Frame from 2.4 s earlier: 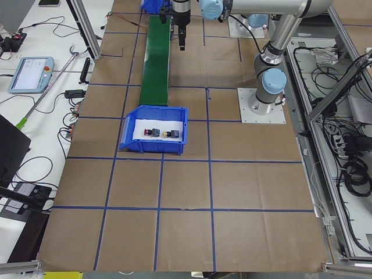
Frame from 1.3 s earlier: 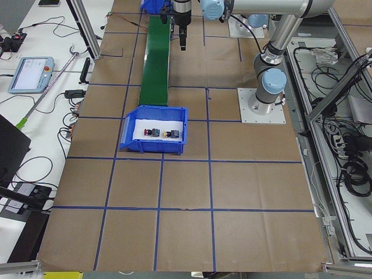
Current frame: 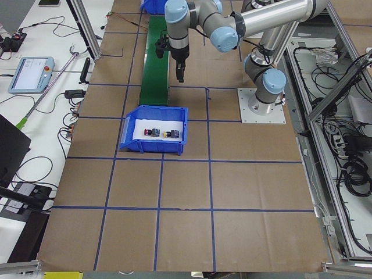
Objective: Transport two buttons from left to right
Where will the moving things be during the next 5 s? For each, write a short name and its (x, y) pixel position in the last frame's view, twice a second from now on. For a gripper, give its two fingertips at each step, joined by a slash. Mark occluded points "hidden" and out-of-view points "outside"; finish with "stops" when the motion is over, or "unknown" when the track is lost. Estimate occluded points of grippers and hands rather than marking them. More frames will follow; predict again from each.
yellow push button: (171, 134) (171, 134) (171, 134) (171, 134) (171, 134) (171, 134) (170, 134) (167, 127) (162, 114) (160, 97) (159, 80)
robot's left gripper: (182, 80)/(183, 66) (180, 110)/(181, 94) (171, 124)/(172, 108) (168, 134)/(169, 119) (171, 139)/(172, 124) (172, 140)/(172, 126) (171, 137)/(171, 130) (166, 133)/(166, 127) (163, 119)/(164, 112) (157, 96)/(159, 90) (158, 78)/(159, 72)

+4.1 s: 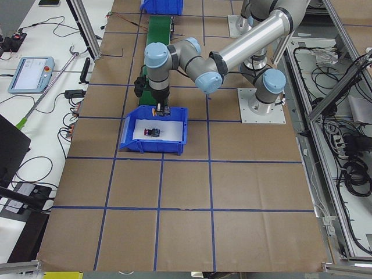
yellow push button: (161, 112) (160, 94) (159, 76) (157, 76) (155, 82) (156, 82) (157, 81) (157, 80) (158, 77) hidden hidden
robot's left gripper: (162, 115)/(163, 109) (157, 92)/(158, 86) (159, 76)/(160, 70) (158, 81)/(159, 75) (156, 86)/(157, 81) (158, 88)/(158, 83) (150, 84)/(153, 72) (150, 70)/(152, 58) (150, 76)/(152, 63) (152, 99)/(155, 84) (154, 116)/(158, 100)

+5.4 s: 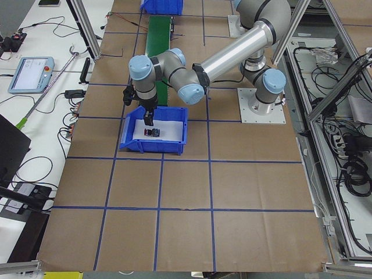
yellow push button: hidden hidden hidden (159, 63) (159, 61) (159, 58) (159, 56) (160, 54) (160, 52) (160, 50) (160, 49)
red push button: (152, 133) (152, 133) (152, 133) (152, 133) (151, 131) (150, 129) (149, 122) (149, 104) (149, 87) (152, 77) (154, 73)
robot's left gripper: (152, 125)/(155, 109) (151, 132)/(154, 117) (155, 137)/(157, 123) (153, 141)/(155, 127) (153, 139)/(154, 128) (151, 136)/(152, 130) (150, 126)/(151, 120) (152, 111)/(153, 104) (150, 91)/(151, 84) (154, 75)/(155, 69) (157, 76)/(157, 70)

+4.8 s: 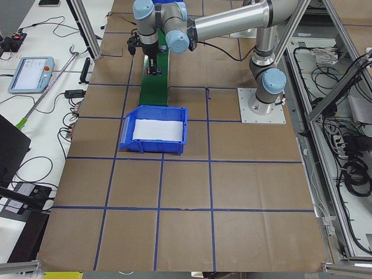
yellow push button: (160, 49) hidden hidden hidden hidden hidden hidden hidden (161, 34) (161, 32) (161, 30)
red push button: (153, 71) (154, 76) (155, 81) (155, 86) (155, 86) (156, 85) (156, 84) (156, 82) (156, 79) (157, 77) (157, 74)
robot's left gripper: (156, 75)/(156, 69) (158, 81)/(158, 75) (158, 88)/(158, 82) (157, 90)/(157, 84) (157, 89)/(157, 84) (156, 89)/(156, 79) (154, 81)/(154, 69) (164, 64)/(163, 51) (177, 53)/(176, 40) (180, 50)/(179, 38) (180, 50)/(179, 38)
robot's right gripper: outside outside outside outside (171, 1)/outside (164, 7)/outside (162, 10)/(164, 1) (162, 16)/(164, 7) (160, 20)/(162, 12) (160, 25)/(162, 17) (160, 27)/(162, 19)

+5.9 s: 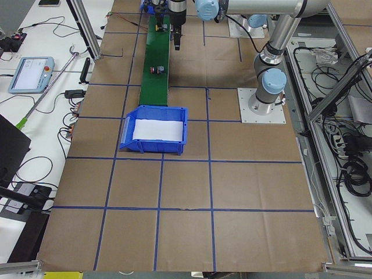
red push button: (158, 70) (158, 67) (158, 65) (158, 63) (158, 60) (158, 58) (158, 56) (158, 54) (159, 52) (159, 49) (159, 47)
robot's right gripper: (162, 30)/(163, 26) (157, 15)/(157, 11) outside outside outside (172, 3)/outside (173, 3)/outside outside outside outside outside

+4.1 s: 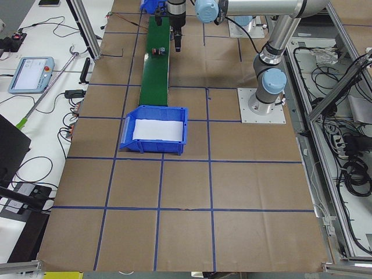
red push button: (159, 51) (159, 49) (159, 47) (159, 45) (159, 42) (159, 40) (159, 38) (160, 36) (160, 34) (160, 32) (160, 31)
robot's right gripper: outside outside outside outside outside outside outside (164, 3)/outside (162, 12)/(164, 4) (160, 23)/(161, 14) (160, 30)/(161, 22)

